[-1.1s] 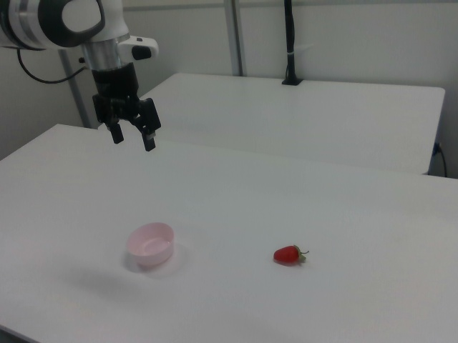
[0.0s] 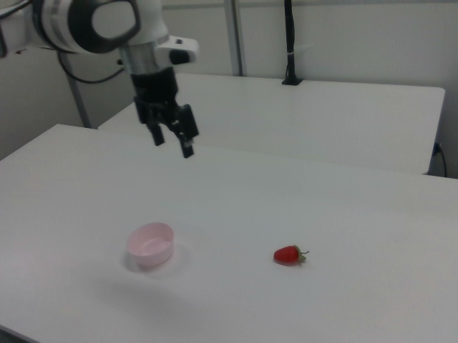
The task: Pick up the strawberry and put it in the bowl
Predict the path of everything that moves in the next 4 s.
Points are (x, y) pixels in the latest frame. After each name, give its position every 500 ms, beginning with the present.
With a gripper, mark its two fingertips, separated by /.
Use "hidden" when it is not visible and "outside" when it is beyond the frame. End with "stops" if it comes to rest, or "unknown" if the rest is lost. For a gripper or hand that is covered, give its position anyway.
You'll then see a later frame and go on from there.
red strawberry: (289, 255) (289, 255) (289, 255) (289, 255) (278, 247) (264, 237) (232, 235) (186, 241) (147, 246)
gripper: (187, 155)/(161, 145) (253, 197)/(231, 181) (286, 239)/(271, 219) (294, 258)/(283, 239) (298, 263)/(289, 250) (293, 255)/(283, 247) (222, 224)/(211, 219) (173, 231)/(160, 228) (158, 216)/(133, 211)

